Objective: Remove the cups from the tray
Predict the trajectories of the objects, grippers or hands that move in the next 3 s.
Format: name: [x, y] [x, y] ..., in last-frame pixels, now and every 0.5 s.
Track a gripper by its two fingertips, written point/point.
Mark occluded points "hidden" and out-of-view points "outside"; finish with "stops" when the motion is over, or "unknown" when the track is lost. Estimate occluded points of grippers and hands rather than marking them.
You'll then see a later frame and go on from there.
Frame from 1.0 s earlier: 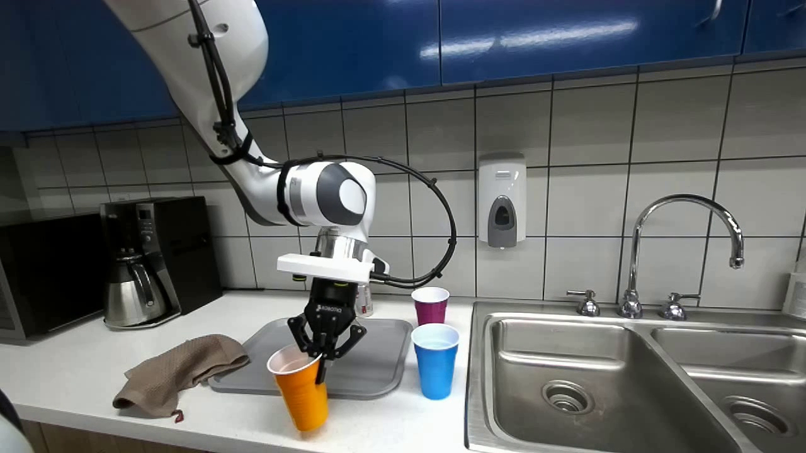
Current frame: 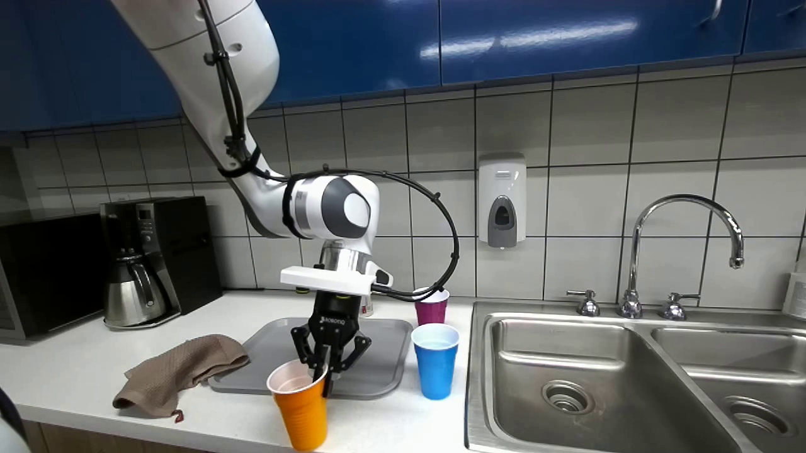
gripper: [326, 397]/[317, 395] [345, 394]/[305, 387] [354, 389]/[302, 380] [361, 381]/[310, 373] [362, 368]/[311, 360] [362, 351]/[312, 344] [358, 339]/[307, 333]

